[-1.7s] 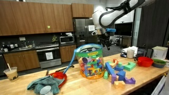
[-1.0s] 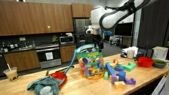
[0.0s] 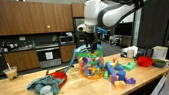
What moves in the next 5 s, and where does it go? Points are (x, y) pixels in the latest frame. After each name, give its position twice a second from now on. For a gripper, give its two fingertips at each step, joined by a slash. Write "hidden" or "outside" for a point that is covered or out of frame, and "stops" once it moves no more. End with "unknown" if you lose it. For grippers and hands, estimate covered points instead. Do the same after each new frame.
gripper: (87, 48)/(93, 53) (83, 44)/(88, 49) (82, 48)/(88, 52) (82, 50)/(88, 53) (82, 54)/(88, 57) (84, 53)/(91, 56) (86, 56)/(92, 58) (85, 58)/(92, 61) (85, 60)/(91, 63) (83, 61)/(89, 63) (83, 59)/(90, 61)

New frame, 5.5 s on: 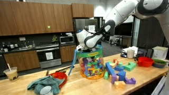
gripper: (87, 58)/(93, 60) (90, 59)/(96, 60) (91, 61)/(97, 63) (91, 66)/(97, 68) (90, 63)/(97, 65) (89, 59)/(95, 61) (89, 61)/(95, 63) (89, 62)/(96, 64) (90, 63)/(96, 65) stops

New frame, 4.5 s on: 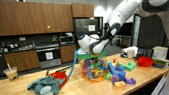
small green arch block: (92, 66) (92, 66) (92, 66) (92, 66) (92, 65) (91, 61) (89, 55) (89, 50) (92, 44) (97, 41) (104, 39)
gripper: (90, 62)/(97, 64) (90, 63)/(97, 65) (90, 63)/(96, 65) (92, 64)/(95, 65) (92, 64)/(94, 65) (89, 60)/(91, 61) (87, 54)/(90, 55) (87, 48)/(89, 49) (89, 42)/(92, 43) (93, 38)/(96, 39) (100, 37)/(103, 37)

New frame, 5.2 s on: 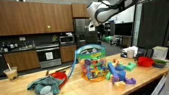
small green arch block: (106, 38) (116, 42) (124, 49) (125, 56) (127, 63) (126, 65) (125, 66) (124, 67) (122, 68) (120, 69) (120, 69)
gripper: (104, 36)/(106, 37) (114, 39)/(116, 40) (121, 45)/(123, 47) (125, 53)/(126, 56) (125, 57)/(126, 60) (123, 60)/(124, 63) (122, 61)/(124, 64) (122, 60)/(123, 63) (121, 59)/(123, 64) (119, 57)/(123, 65) (117, 59)/(121, 67)

